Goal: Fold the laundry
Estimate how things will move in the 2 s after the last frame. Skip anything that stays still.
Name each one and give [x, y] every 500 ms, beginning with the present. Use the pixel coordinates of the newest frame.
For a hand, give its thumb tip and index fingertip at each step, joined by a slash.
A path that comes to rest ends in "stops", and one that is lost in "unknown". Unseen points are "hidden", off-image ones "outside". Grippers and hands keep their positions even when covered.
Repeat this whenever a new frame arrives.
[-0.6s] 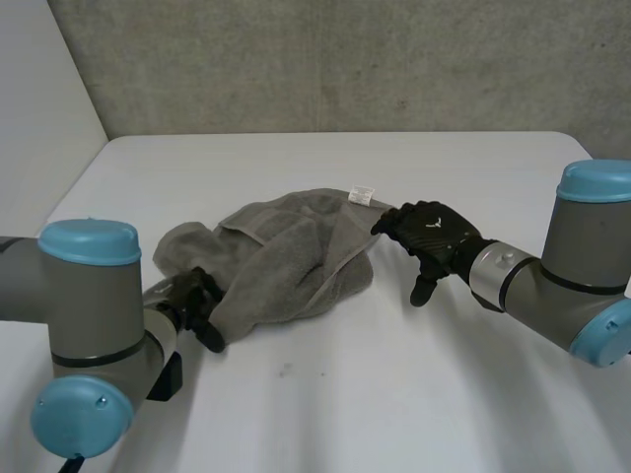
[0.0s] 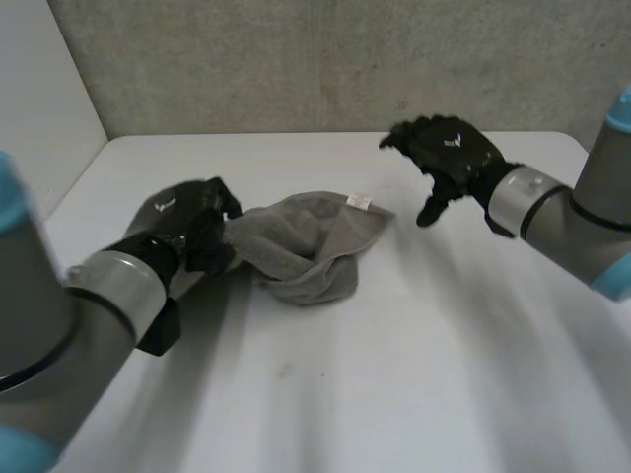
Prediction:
gray towel: [292, 248] [281, 349] [273, 306] [266, 227] [261, 179]
left robot hand: [229, 256]/[237, 215] [242, 310]/[260, 266] [231, 260]/[247, 221] [214, 185]/[226, 152] [204, 140]/[213, 110]
right robot hand: [422, 223]/[382, 145] [325, 315]/[279, 275] [353, 279]/[318, 248] [413, 210]/[392, 182] [449, 169]/[437, 143]

